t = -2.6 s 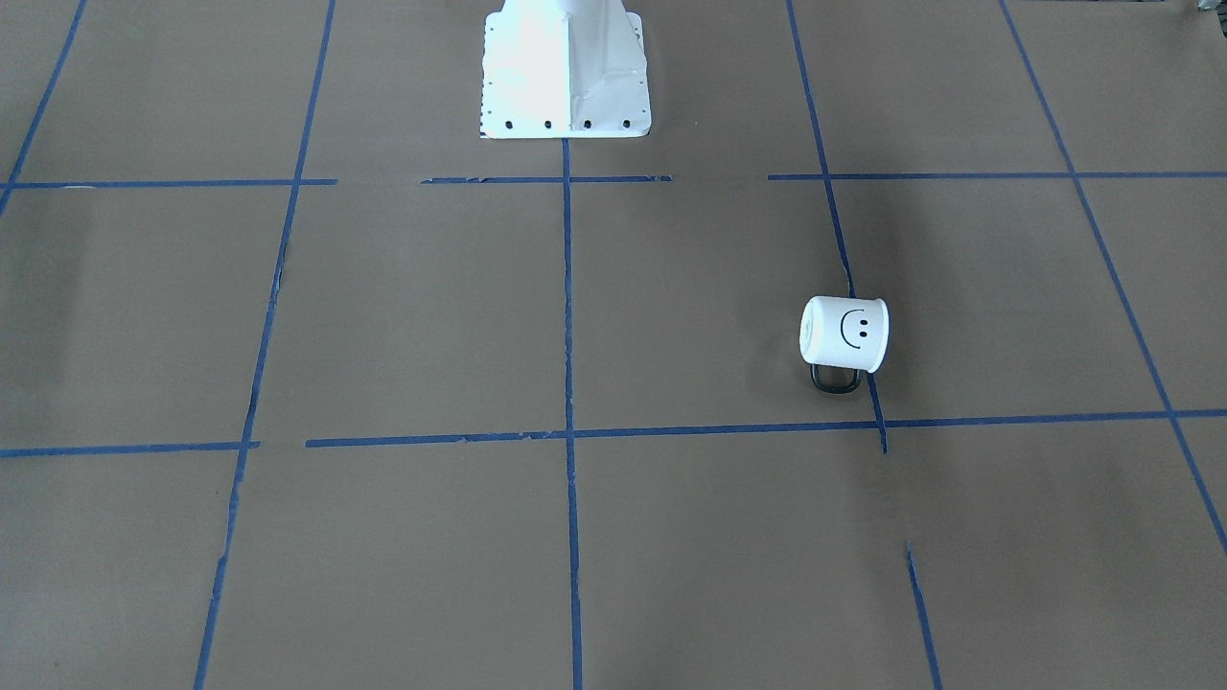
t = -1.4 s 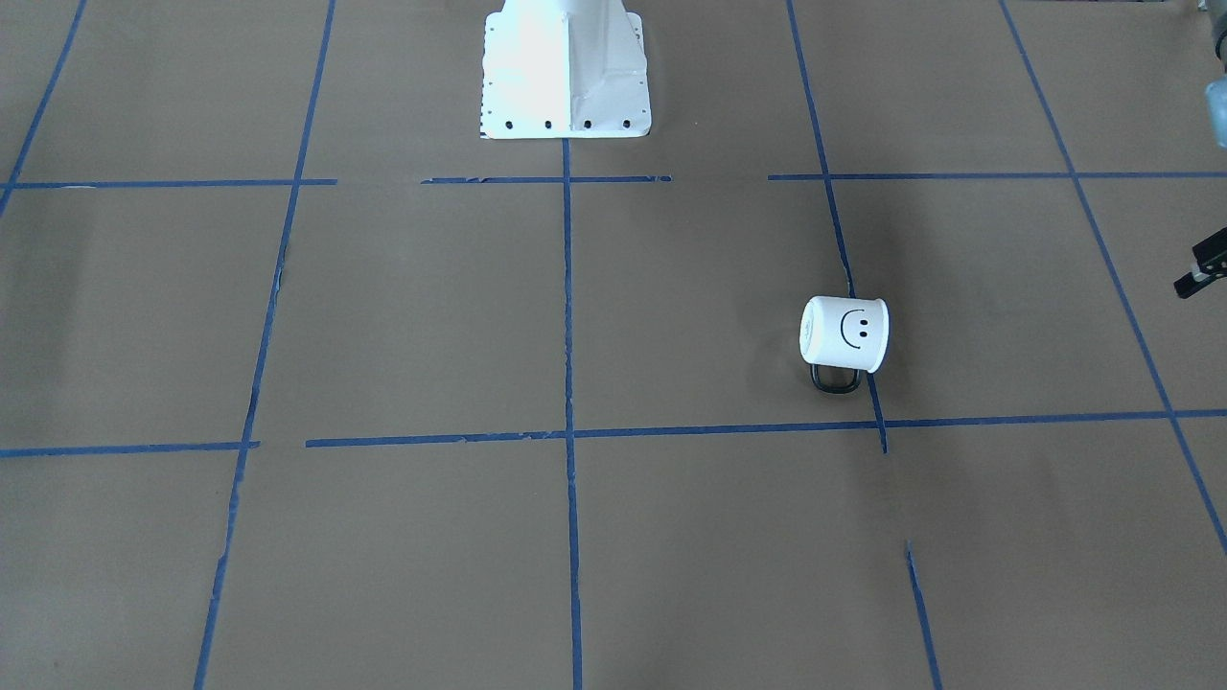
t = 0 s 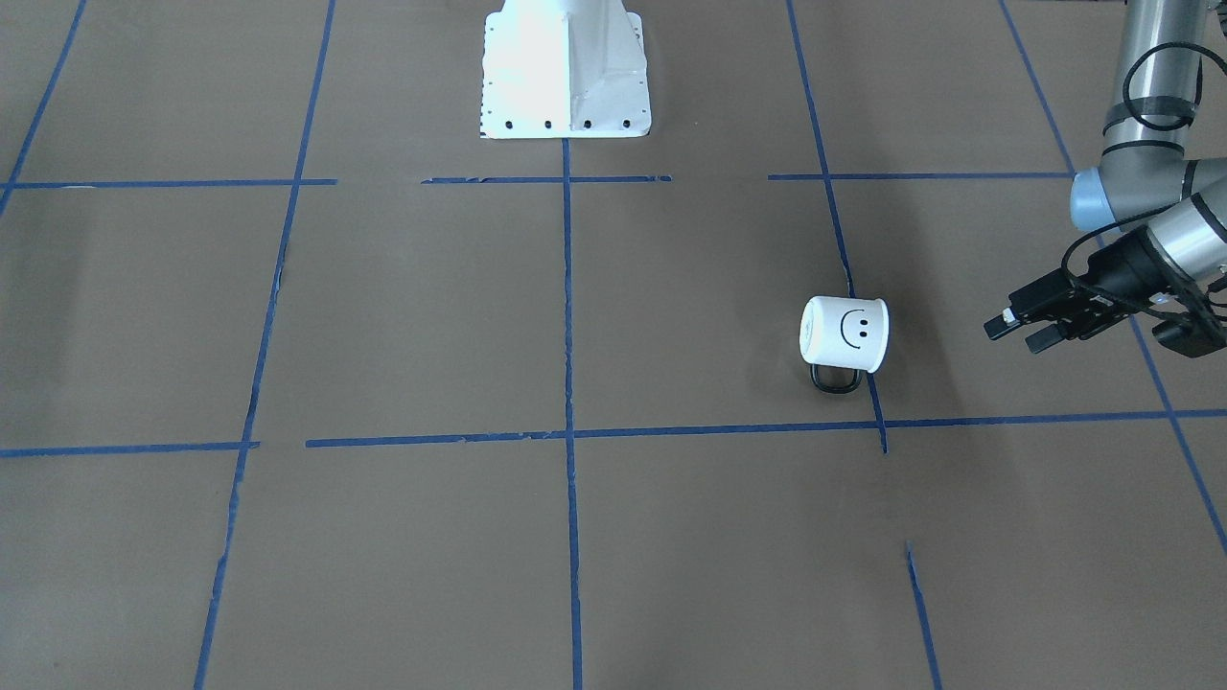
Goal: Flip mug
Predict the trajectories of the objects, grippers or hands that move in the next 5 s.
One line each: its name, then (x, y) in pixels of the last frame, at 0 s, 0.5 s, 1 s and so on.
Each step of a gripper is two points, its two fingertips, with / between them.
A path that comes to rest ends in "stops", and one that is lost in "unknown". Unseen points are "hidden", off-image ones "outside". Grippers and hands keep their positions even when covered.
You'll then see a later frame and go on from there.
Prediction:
white smiley mug with black handle: (844, 337) (844, 337) (844, 337) (844, 337) (843, 336) (842, 334) (835, 326) (814, 301) (789, 282) (740, 296) (691, 310)
robot's left gripper: (1028, 347)/(988, 333) (981, 339)/(953, 332) (912, 344)/(887, 340) (882, 342)/(855, 337) (871, 342)/(844, 337) (856, 343)/(843, 340) (840, 329)/(837, 329) (817, 287)/(815, 286) (799, 287)/(797, 286) (744, 305)/(741, 304) (677, 308)/(673, 307)

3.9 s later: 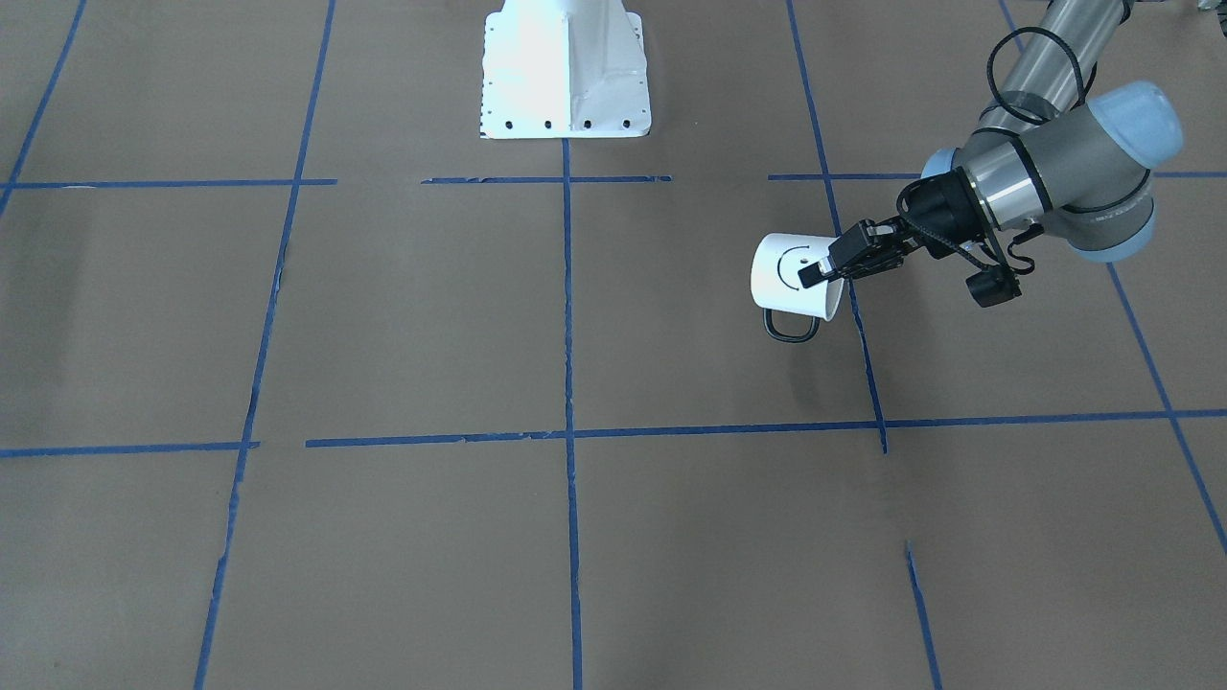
white smiley mug with black handle: (796, 280) (747, 294) (698, 308) (649, 322) (617, 319) (593, 314) (577, 310) stops
robot's left gripper: (802, 282)/(800, 281) (754, 305)/(751, 304) (687, 307)/(682, 307) (631, 320)/(625, 320) (588, 313)/(582, 314) (564, 319)/(558, 320) (546, 319)/(540, 320) (545, 318)/(539, 319) (547, 320)/(539, 322) (566, 311)/(518, 323) (567, 289)/(497, 301)

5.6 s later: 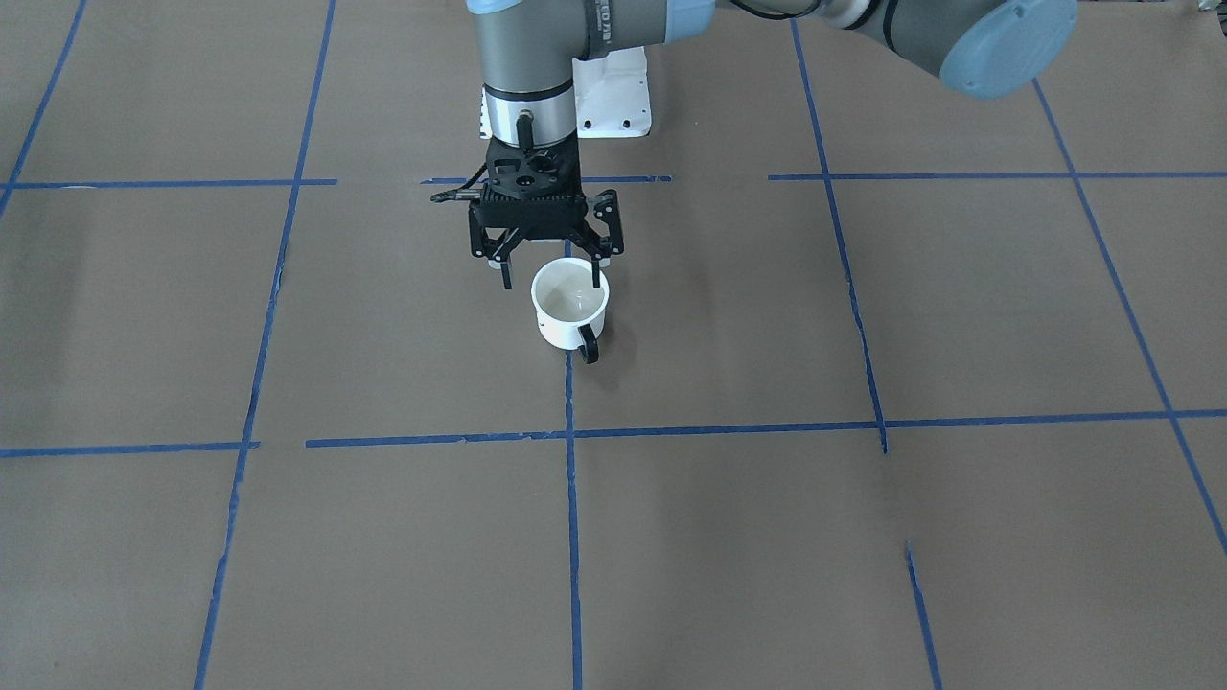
robot's left gripper: (595, 284)/(516, 285) (687, 311)/(603, 301) (796, 347)/(713, 327) (1027, 373)/(938, 355) outside/(1173, 333) outside outside outside stops

